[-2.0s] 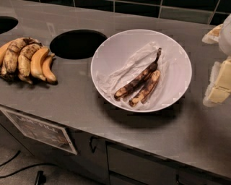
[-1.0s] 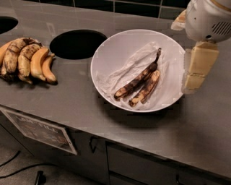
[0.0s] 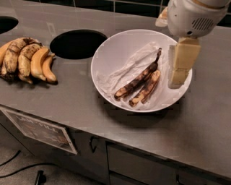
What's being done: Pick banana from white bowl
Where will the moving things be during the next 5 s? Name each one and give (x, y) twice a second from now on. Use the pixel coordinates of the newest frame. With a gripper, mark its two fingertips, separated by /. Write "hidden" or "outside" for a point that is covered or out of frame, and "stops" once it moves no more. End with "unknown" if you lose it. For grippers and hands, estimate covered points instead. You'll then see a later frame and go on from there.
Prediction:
robot gripper: (159, 25)/(174, 86) (148, 24)/(164, 81) (141, 29)/(154, 76) (142, 35)/(152, 73) (140, 38)/(149, 71) (135, 41)/(146, 70) (132, 44)/(143, 71) (131, 46)/(141, 71) (130, 48)/(141, 71) (131, 50)/(142, 73) (131, 52)/(143, 74)

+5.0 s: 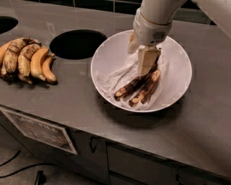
robot gripper: (131, 52)/(143, 74) (131, 53)/(143, 75) (129, 54)/(141, 77) (124, 55)/(139, 81) (123, 49)/(142, 84) (121, 39)/(146, 84) (116, 35)/(145, 82) (112, 36)/(141, 80) (113, 42)/(136, 78) (116, 51)/(132, 76) (118, 56)/(132, 78)

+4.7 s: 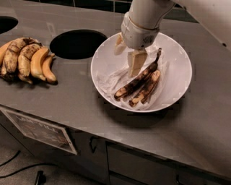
robot gripper: (117, 53)/(131, 76) (119, 57)/(133, 78) (120, 59)/(134, 81) (120, 60)/(134, 81) (122, 62)/(135, 82) (122, 63)/(135, 83) (123, 65)/(136, 85) (124, 67)/(136, 86) (124, 68)/(136, 87) (124, 69)/(136, 88) (123, 70)/(136, 89)

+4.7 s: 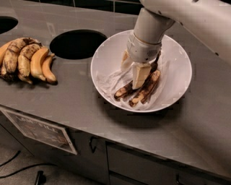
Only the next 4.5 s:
dark overripe banana with stem: (138, 81) (138, 81) (137, 80) (137, 79) (136, 79) (135, 78) (135, 76) (134, 74) (128, 72) (125, 65)
robot gripper: (123, 70)/(136, 88) (123, 71)/(136, 89) (124, 73)/(136, 89) (125, 76)/(134, 89) (126, 79)/(133, 89) (126, 79)/(132, 87) (126, 76)/(131, 83) (126, 71)/(131, 79) (126, 65)/(131, 73) (124, 59)/(129, 66)

